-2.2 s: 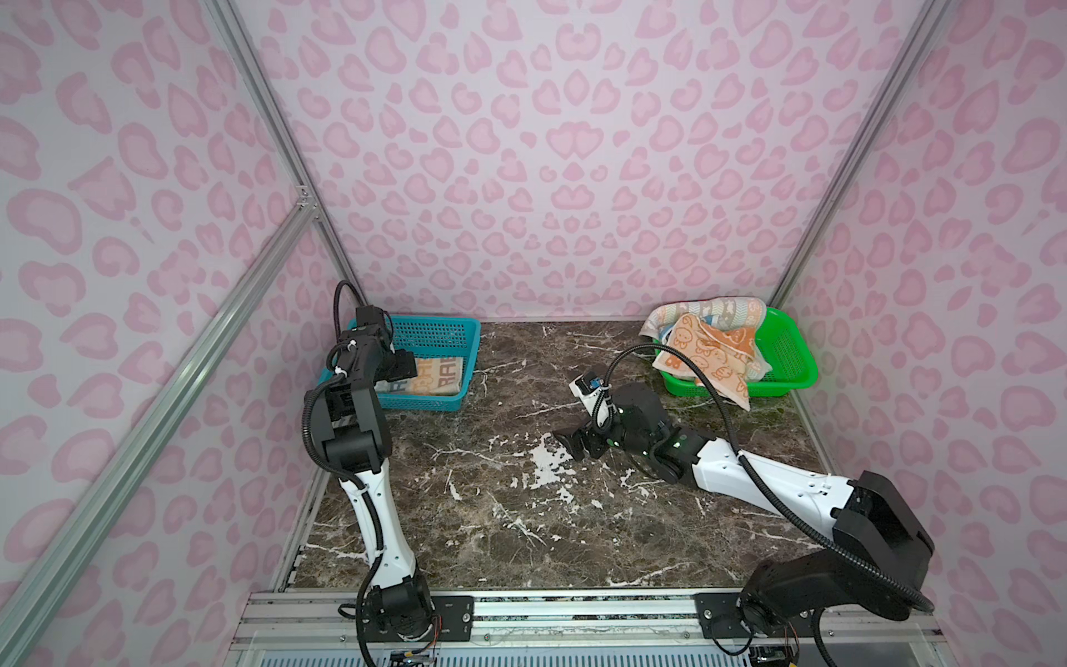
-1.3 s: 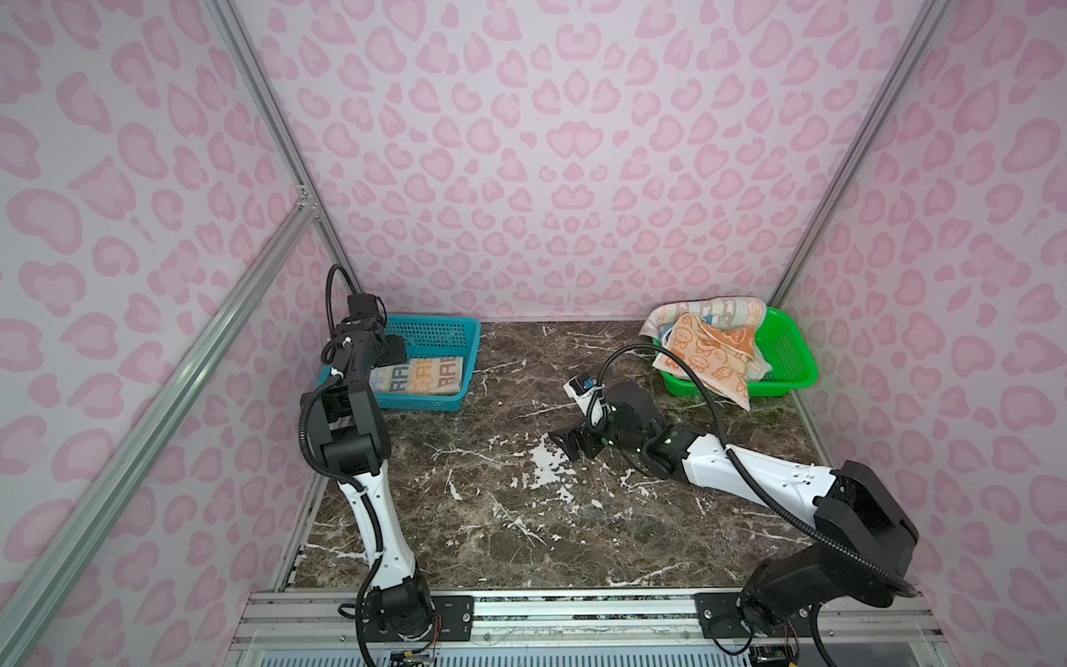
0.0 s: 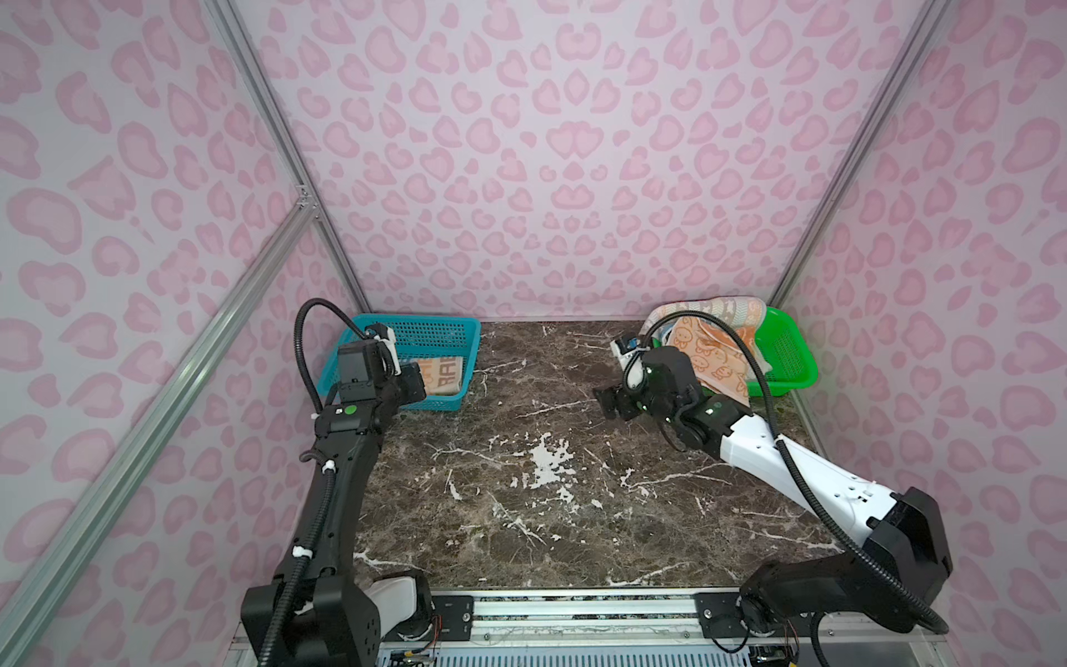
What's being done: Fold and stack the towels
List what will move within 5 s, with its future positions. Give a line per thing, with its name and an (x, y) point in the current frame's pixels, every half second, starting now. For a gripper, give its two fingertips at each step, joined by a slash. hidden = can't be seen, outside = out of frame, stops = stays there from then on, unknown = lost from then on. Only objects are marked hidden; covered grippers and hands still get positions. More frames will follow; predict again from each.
orange rabbit-print towel: (710, 357) (710, 357) (710, 357) (699, 353) (648, 375) (610, 434) (610, 447) stops
robot's left gripper: (411, 374)/(411, 374) (465, 421)/(467, 421) (481, 442)/(501, 438) (488, 436)/(508, 432) (488, 402)/(510, 400) (485, 410)/(508, 408) (511, 417)/(534, 415) (590, 429)/(611, 425) (626, 438)/(647, 431) (634, 443)/(645, 439) (627, 427)/(627, 427)
robot's right gripper: (595, 390)/(632, 373) (667, 367)/(706, 363) (673, 363)/(700, 364) (696, 346)/(698, 346) (631, 342)/(632, 342) (645, 415)/(672, 412) (643, 446)/(668, 439) (678, 452)/(714, 457) (687, 447)/(723, 458) (686, 441)/(722, 452) (678, 443)/(713, 452)

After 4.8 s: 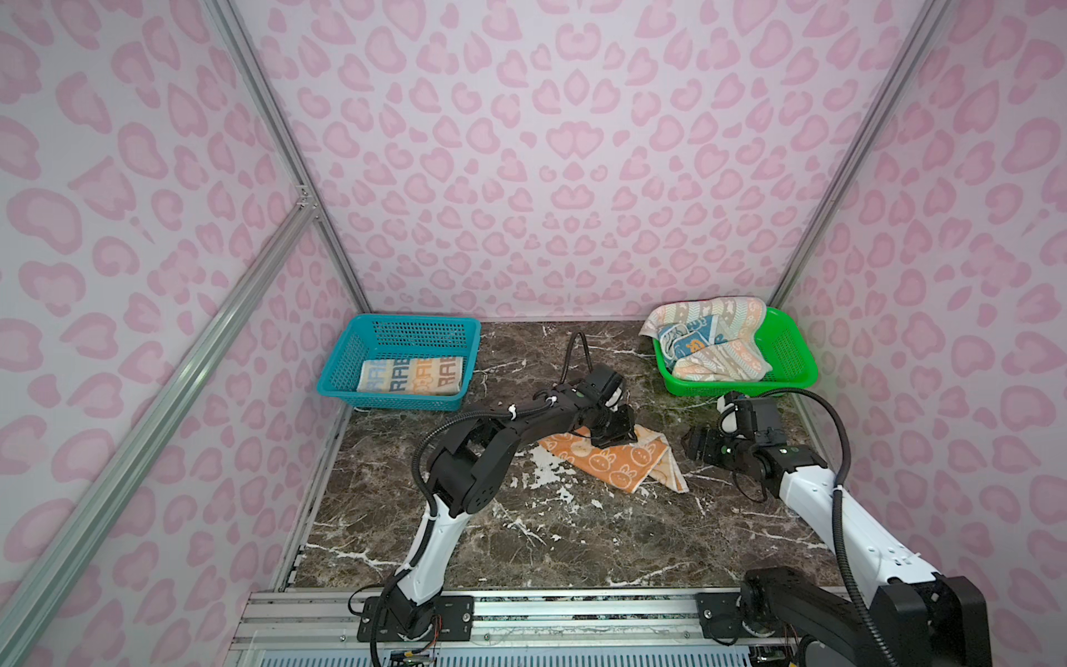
orange rabbit-print towel: (614, 452) (595, 440) (587, 439) (584, 440) (584, 438) (586, 434) (589, 422) (584, 414) (570, 474) (572, 442) (570, 407)
robot's left gripper: (637, 436)/(637, 436) (607, 409)/(608, 409) (598, 406)/(599, 406) (583, 416)/(584, 416) (581, 416)/(581, 416) (577, 414)/(577, 414) (563, 382)/(563, 382) (530, 379)/(530, 380) (523, 403)/(523, 403) (532, 352)/(532, 352) (537, 332)/(537, 332)
robot's right gripper: (682, 441)/(718, 451) (669, 445)/(701, 452) (661, 443)/(690, 447) (658, 453)/(681, 438) (654, 444)/(666, 429) (650, 428)/(650, 427) (658, 384)/(658, 383) (659, 401)/(660, 400) (665, 413)/(666, 412) (644, 347)/(645, 347) (628, 326)/(628, 326)

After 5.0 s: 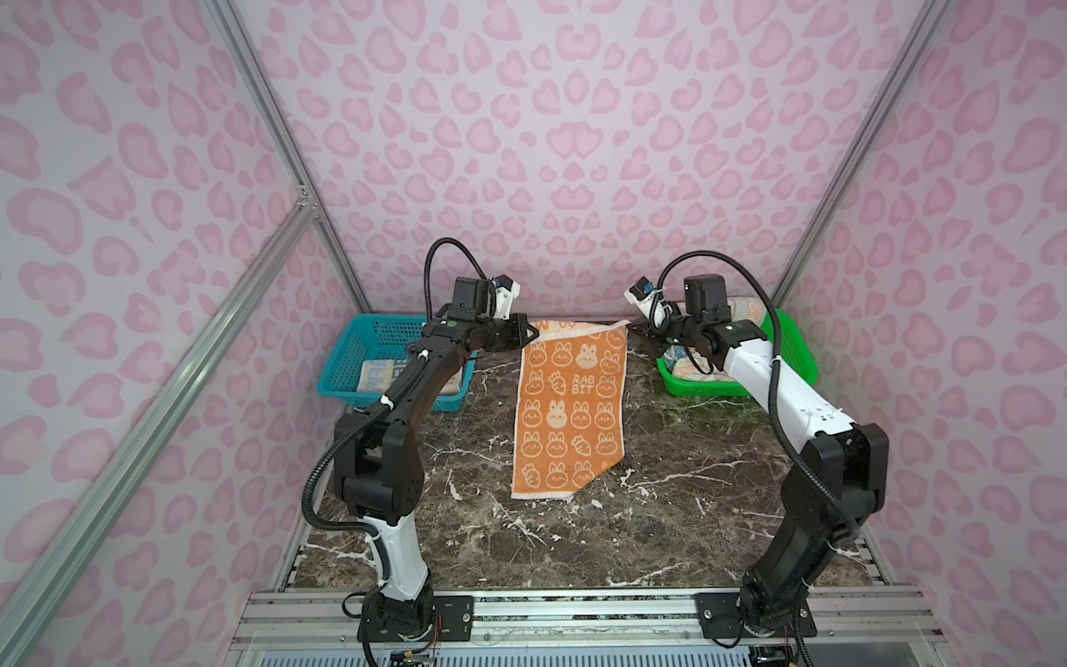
orange rabbit-print towel: (570, 407) (564, 387) (588, 442) (573, 423) (564, 406) (560, 421) (558, 429) (557, 428) (557, 416) (556, 406) (557, 415)
robot's left gripper: (537, 332)/(537, 332) (536, 334)/(536, 335) (523, 376)/(523, 376) (534, 343)/(534, 343) (534, 333)/(535, 333) (529, 377)/(529, 376) (519, 414)/(519, 414) (515, 443)/(515, 443) (519, 416)/(519, 416) (521, 344)/(521, 344) (517, 374)/(517, 374)
robot's right gripper: (628, 326)/(628, 326) (647, 346)/(647, 345) (690, 373)/(691, 372) (653, 338)/(653, 338) (624, 331)/(624, 330) (613, 400)/(613, 400) (609, 422)/(609, 421) (613, 460)/(613, 459) (611, 431)/(611, 430) (619, 362)/(620, 361) (617, 371)/(618, 370)

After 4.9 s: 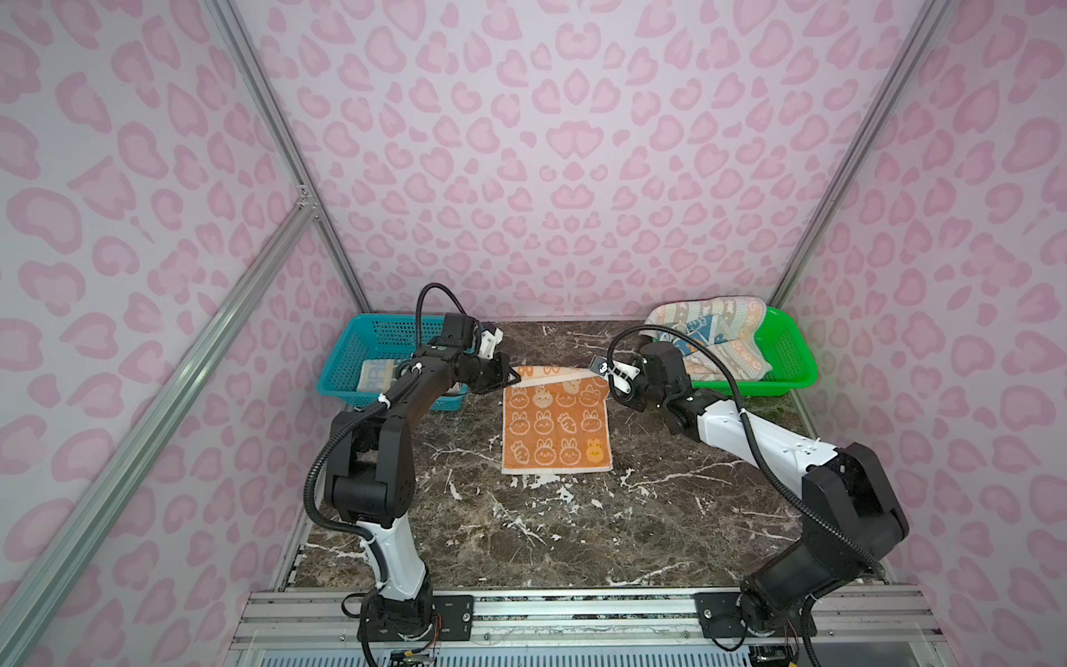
orange rabbit-print towel: (557, 420) (555, 392) (556, 414) (555, 427) (555, 429) (555, 430) (555, 430) (562, 437) (570, 445) (579, 454) (579, 454)
robot's left gripper: (518, 377)/(518, 377) (517, 319)/(517, 319) (514, 373)/(514, 373) (511, 427)/(512, 427) (513, 448)/(513, 448) (508, 460)/(516, 457) (493, 455)/(512, 449) (517, 448)/(517, 448) (532, 469)/(532, 469) (528, 459)/(533, 459) (518, 411)/(540, 407)
robot's right gripper: (618, 372)/(618, 372) (616, 307)/(616, 307) (609, 374)/(610, 373) (610, 427)/(611, 427) (611, 454)/(611, 454) (613, 471)/(615, 461) (615, 464)/(621, 452) (591, 455)/(591, 454) (601, 473)/(602, 472) (617, 481)/(618, 480) (634, 417)/(650, 417)

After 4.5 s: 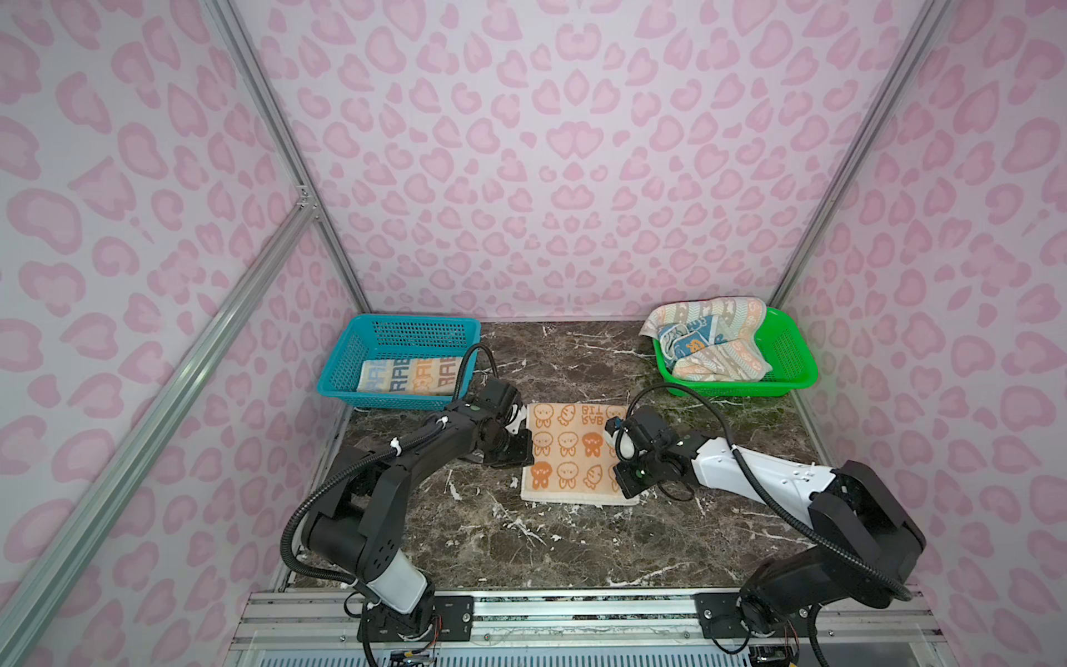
orange rabbit-print towel: (579, 454) (579, 454) (579, 454) (579, 454) (579, 454) (580, 454) (580, 462) (579, 469) (577, 471) stops
robot's left gripper: (528, 459)/(533, 459) (518, 411)/(540, 407) (523, 406)/(541, 402) (533, 404)/(536, 404) (536, 389)/(536, 389) (536, 409)/(536, 409) (528, 446)/(528, 446) (529, 459)/(529, 459) (525, 478)/(525, 478) (513, 462)/(533, 459) (536, 484)/(542, 482)
robot's right gripper: (617, 481)/(618, 480) (634, 417)/(650, 417) (629, 406)/(639, 409) (626, 409)/(627, 409) (627, 395)/(628, 395) (627, 419)/(627, 419) (636, 460)/(637, 460) (637, 477)/(638, 477) (633, 487)/(637, 486) (617, 479)/(631, 473) (602, 499)/(614, 495)

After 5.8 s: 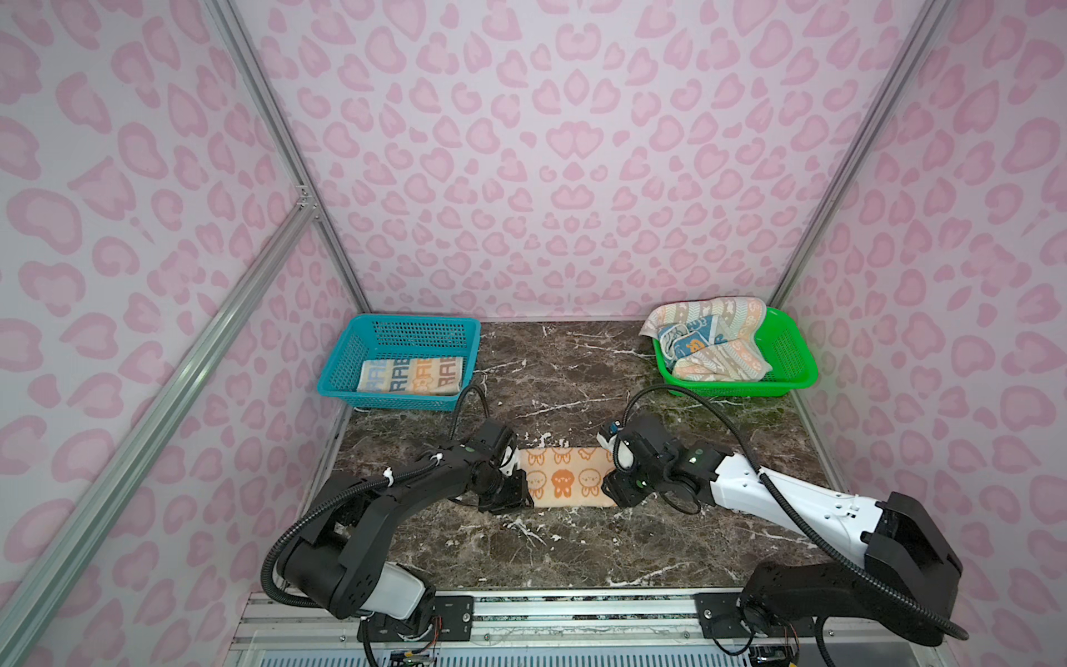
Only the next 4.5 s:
orange rabbit-print towel: (572, 477) (572, 477) (568, 479) (570, 477) (570, 477) (563, 467) (530, 423) (475, 370) (442, 361) (425, 371)
robot's left gripper: (523, 505)/(533, 502) (479, 469)/(505, 455) (472, 487)/(496, 469) (500, 489)/(520, 470) (526, 474)/(539, 460) (532, 457)/(533, 457) (524, 386)/(525, 385) (462, 338)/(462, 338) (404, 341)/(404, 341) (394, 356)/(394, 356)
robot's right gripper: (603, 490)/(625, 473) (568, 500)/(576, 470) (553, 498)/(557, 480) (556, 482)/(557, 479) (554, 483)/(555, 480) (551, 487)/(563, 461) (554, 458)/(582, 426) (551, 443)/(582, 414) stops

